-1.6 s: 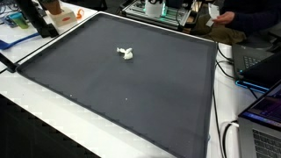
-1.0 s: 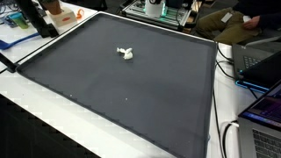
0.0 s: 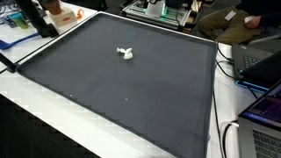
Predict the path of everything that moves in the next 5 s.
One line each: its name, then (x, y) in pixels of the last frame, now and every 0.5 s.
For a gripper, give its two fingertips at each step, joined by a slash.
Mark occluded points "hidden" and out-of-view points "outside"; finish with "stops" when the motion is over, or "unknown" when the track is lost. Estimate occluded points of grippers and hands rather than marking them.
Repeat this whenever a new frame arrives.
white tape roll: hidden hidden hidden (241, 0) hidden (237, 0) hidden hidden hidden (235, 0) hidden
gripper: (128, 1)/(144, 8) (124, 8)/(139, 15) (118, 5)/(134, 10) (119, 16)/(136, 21) (120, 24)/(137, 29) (117, 23)/(134, 28) (119, 30)/(135, 34) (116, 32)/(131, 37) (119, 38)/(134, 42) (116, 39)/(130, 43) (113, 38)/(126, 43)

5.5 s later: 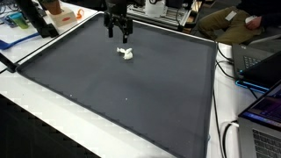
gripper: (111, 38)/(125, 43) (109, 37)/(123, 42) (103, 33)/(117, 36) (103, 33)/(117, 36) (98, 31)/(110, 36) (98, 29)/(110, 34) (103, 26)/(116, 30) (102, 25)/(115, 30) (95, 22)/(108, 27) (90, 25)/(103, 29) (89, 25)/(103, 30)

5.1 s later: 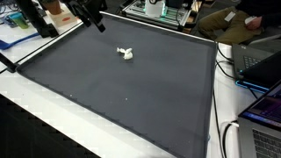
white tape roll: hidden hidden hidden (231, 6) (232, 6) (232, 8) (232, 9) hidden hidden hidden (227, 0)
gripper: (89, 26)/(103, 31) (88, 31)/(101, 36) (87, 36)/(101, 41) (89, 41)/(103, 46) (85, 44)/(98, 50) (87, 43)/(100, 49) (93, 40)/(106, 45) (94, 40)/(108, 45) (103, 42)/(115, 49) (103, 45)/(114, 53) (102, 48)/(112, 56)

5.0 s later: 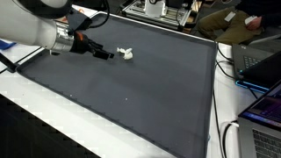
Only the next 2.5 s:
white tape roll: (227, 0) (237, 0) (241, 0) (244, 0) hidden hidden
gripper: (102, 48)/(112, 56) (104, 47)/(117, 55) (109, 47)/(124, 54) (107, 48)/(124, 54) (108, 50)/(126, 55) (106, 42)/(125, 49)

